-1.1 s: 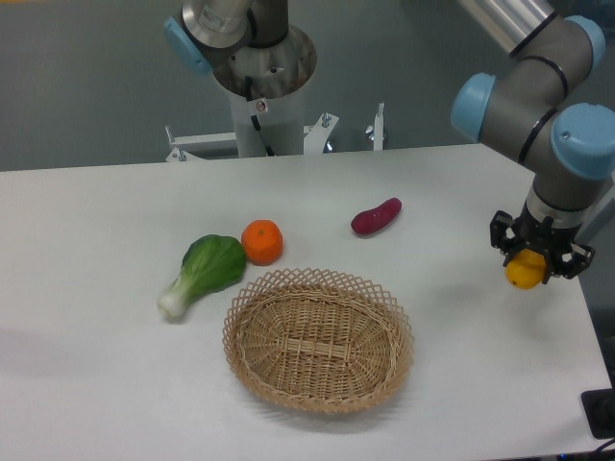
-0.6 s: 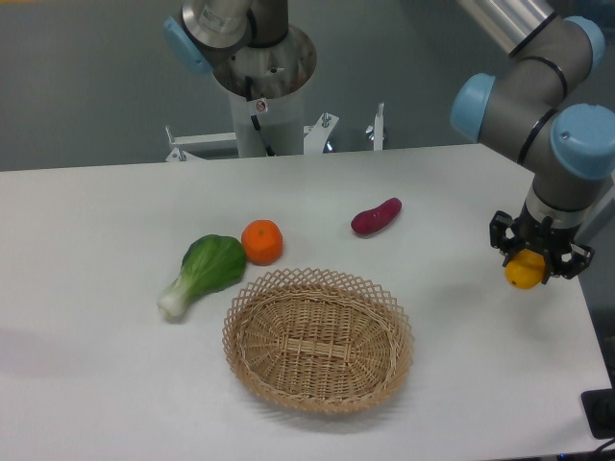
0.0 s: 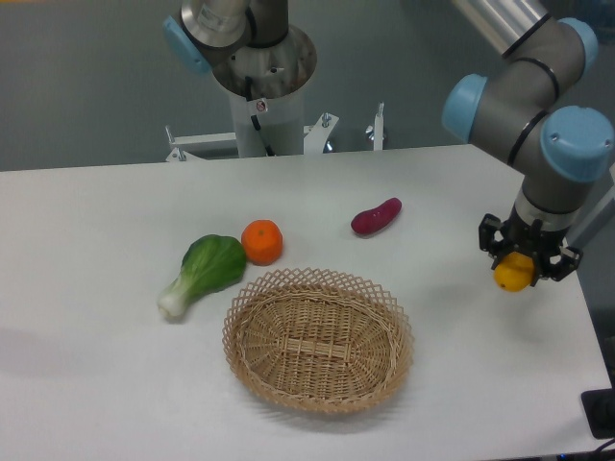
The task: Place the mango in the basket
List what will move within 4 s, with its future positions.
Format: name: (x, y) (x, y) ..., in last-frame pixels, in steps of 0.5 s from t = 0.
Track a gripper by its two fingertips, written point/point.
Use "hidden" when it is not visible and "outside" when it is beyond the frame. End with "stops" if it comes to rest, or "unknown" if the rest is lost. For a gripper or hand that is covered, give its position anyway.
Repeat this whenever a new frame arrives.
yellow mango: (528, 261) (480, 287) (419, 311) (358, 330) (329, 340) (326, 352) stops
gripper: (526, 277)/(509, 270) (482, 299)/(466, 293) (411, 331)/(394, 324) (346, 348)/(330, 340) (336, 357)/(294, 340) (356, 353)/(303, 334) (448, 307)/(397, 281) (529, 283)/(479, 252) (553, 273)/(503, 241)

